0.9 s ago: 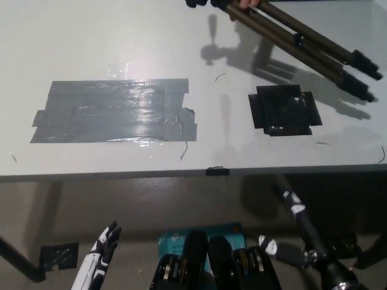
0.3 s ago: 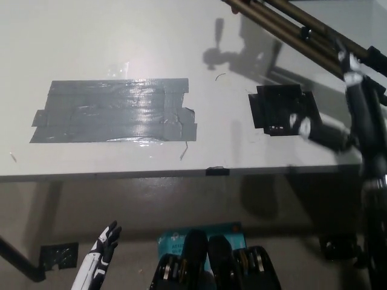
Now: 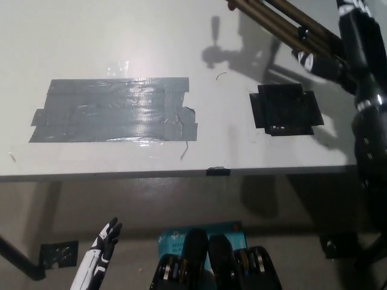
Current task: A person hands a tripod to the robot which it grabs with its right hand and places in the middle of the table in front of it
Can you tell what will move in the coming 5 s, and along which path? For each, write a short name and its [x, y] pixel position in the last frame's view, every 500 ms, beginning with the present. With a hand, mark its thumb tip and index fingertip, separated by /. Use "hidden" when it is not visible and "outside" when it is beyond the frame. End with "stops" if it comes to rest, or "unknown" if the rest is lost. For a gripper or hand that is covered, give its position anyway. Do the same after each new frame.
folded bronze and black tripod: [298, 33] [287, 37] [293, 33] [309, 18] [311, 16] [303, 15] [292, 19] [287, 33] [272, 73] [277, 99] [283, 105]
left robot hand: [117, 240]/[116, 218] [118, 237]/[117, 215] [119, 232]/[118, 211] [118, 230]/[117, 208] [118, 229]/[118, 208] [119, 227]/[118, 205] [120, 227]/[119, 205] [120, 226]/[120, 204] [118, 226]/[121, 200] stops
right robot hand: [293, 53]/[330, 0] [281, 45]/[311, 0] [272, 52]/[294, 0] [272, 17]/[305, 0] [276, 34]/[301, 0] [276, 46]/[292, 0] [268, 34]/[284, 0] [270, 49]/[280, 7] [261, 89]/[255, 44] [264, 118]/[256, 68] [269, 122]/[258, 70]
human hand: [243, 0]/[231, 9] [235, 0]/[221, 12] [240, 0]/[226, 6] outside outside outside [237, 0]/[224, 4] [243, 0]/[232, 16] outside outside outside

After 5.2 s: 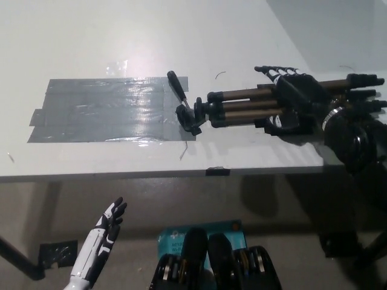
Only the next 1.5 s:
left robot hand: [119, 225]/[122, 198] [119, 226]/[122, 198] [121, 214]/[124, 187] [122, 210]/[125, 182]
right robot hand: [270, 118]/[255, 68] [263, 111]/[259, 40] [248, 191]/[253, 111] [262, 224]/[291, 156]

